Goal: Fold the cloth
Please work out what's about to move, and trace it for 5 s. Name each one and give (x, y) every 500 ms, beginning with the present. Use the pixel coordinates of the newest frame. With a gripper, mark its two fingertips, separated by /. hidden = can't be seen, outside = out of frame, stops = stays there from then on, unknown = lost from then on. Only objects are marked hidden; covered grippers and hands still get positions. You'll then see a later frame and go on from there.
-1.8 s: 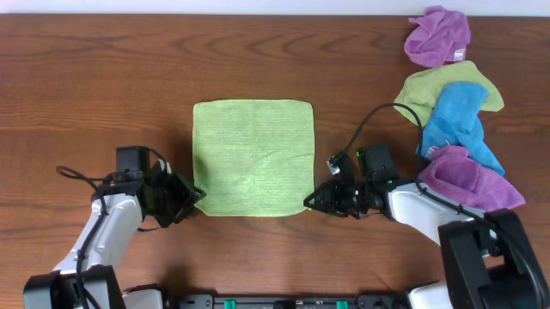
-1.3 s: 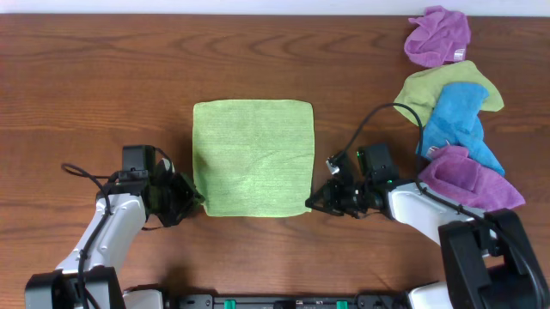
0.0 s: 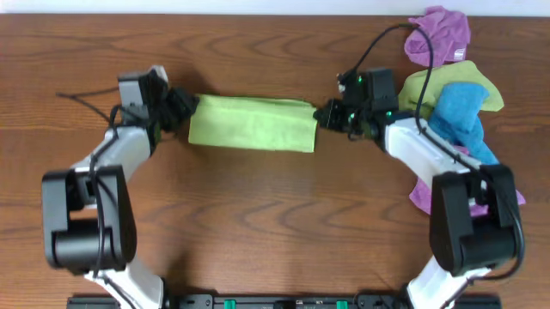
robot's left gripper: (196, 95)/(196, 95) (201, 103)/(201, 103) (197, 123)/(198, 123) (194, 125)/(194, 125) (180, 110)/(193, 102) (199, 100)/(199, 100) (199, 114)/(199, 114) (199, 122)/(199, 122) (199, 122)/(199, 122) (199, 122)/(199, 122) (203, 125)/(204, 125)
robot's right gripper: (316, 112)/(316, 112) (317, 116)/(317, 116) (315, 121)/(315, 121) (304, 127)/(313, 129) (306, 108)/(327, 113) (303, 107)/(303, 107) (308, 112)/(308, 112) (299, 116)/(319, 114) (300, 116)/(321, 124) (282, 117)/(298, 123) (296, 126)/(296, 126)

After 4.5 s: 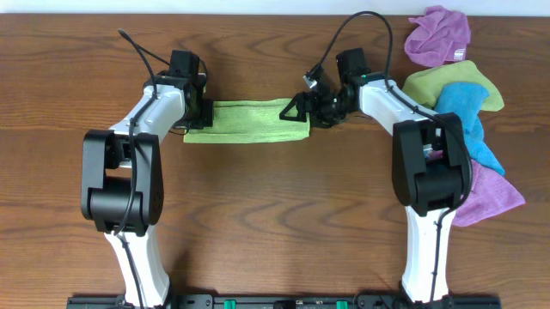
green cloth: (247, 121) (249, 124) (270, 126) (272, 128) (275, 129) (273, 130) (270, 131) (267, 131) stops
robot's left gripper: (199, 122)/(199, 122) (203, 125)/(204, 125) (240, 131)/(240, 131) (248, 133)/(248, 133) (255, 133)/(256, 133) (209, 109)/(210, 108) (155, 104)/(156, 104) (157, 112)/(157, 112) stops
robot's right gripper: (282, 117)/(298, 123) (296, 126)/(296, 126) (304, 105)/(304, 105) (294, 110)/(294, 110) (293, 112)/(293, 112) (293, 111)/(293, 111) (276, 122)/(276, 122) (254, 134)/(261, 130) (234, 147)/(250, 138) (248, 122)/(248, 122) (259, 125)/(259, 125)

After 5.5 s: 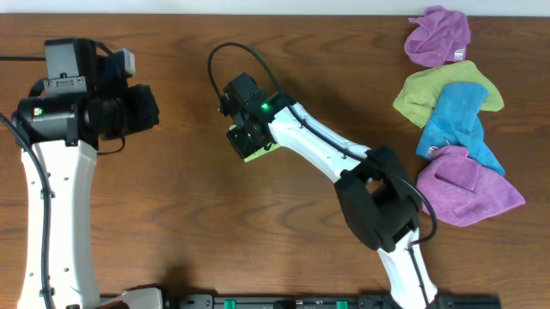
green cloth: (266, 130) (266, 129) (267, 129) (269, 128) (269, 128) (267, 124) (262, 105) (257, 85) (207, 51) (148, 24) (141, 28)
robot's left gripper: (154, 108)/(155, 108) (173, 132)/(174, 132) (216, 133)/(217, 133) (233, 133)/(248, 126) (217, 149)/(229, 140) (222, 143)/(244, 129) (242, 144)/(262, 129) (263, 130)/(263, 129) (195, 30)/(195, 30) (128, 11)/(128, 10) (138, 38)/(138, 37)
robot's right gripper: (243, 147)/(243, 147) (290, 107)/(290, 107) (385, 143)/(385, 143) (387, 181)/(387, 181) (383, 181)/(383, 181) (383, 181)/(383, 181) (383, 182)/(383, 182) (383, 183)/(383, 183) (383, 183)/(383, 183) (378, 182)/(378, 182) (378, 183)/(378, 183)

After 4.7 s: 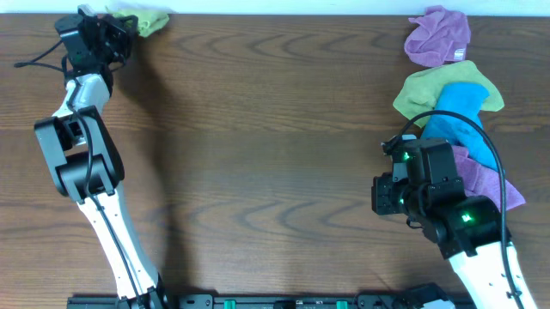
green cloth: (140, 21) (142, 33) (130, 33) (127, 33) (130, 34) stops
robot's left gripper: (133, 19)/(134, 18) (135, 42)/(135, 41) (127, 42)/(127, 42) (129, 39)/(129, 39) (127, 56)/(131, 28) (124, 74)/(128, 44) (91, 56)/(126, 37) (118, 102)/(170, 101) (141, 189)/(185, 184) (143, 202)/(186, 195) (142, 194)/(185, 193)
robot's right gripper: (378, 182)/(378, 182) (376, 183)/(376, 183) (374, 184)/(374, 184) (372, 183)/(372, 183) (372, 183)/(372, 183) (369, 179)/(369, 179) (357, 149)/(391, 150) (374, 152)/(425, 148) (359, 187)/(403, 185) (361, 202)/(405, 201) (361, 202)/(405, 201)

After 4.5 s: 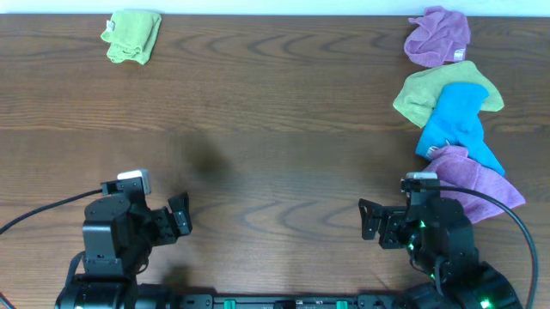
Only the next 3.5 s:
robot's left gripper: (143, 202)/(186, 195) (142, 194)/(185, 193) (147, 189)/(190, 191) stops
robot's right gripper: (361, 202)/(405, 201) (361, 202)/(405, 201) (361, 202)/(405, 202) (361, 202)/(405, 202) (371, 203)/(417, 201) (385, 214)/(430, 213) stops

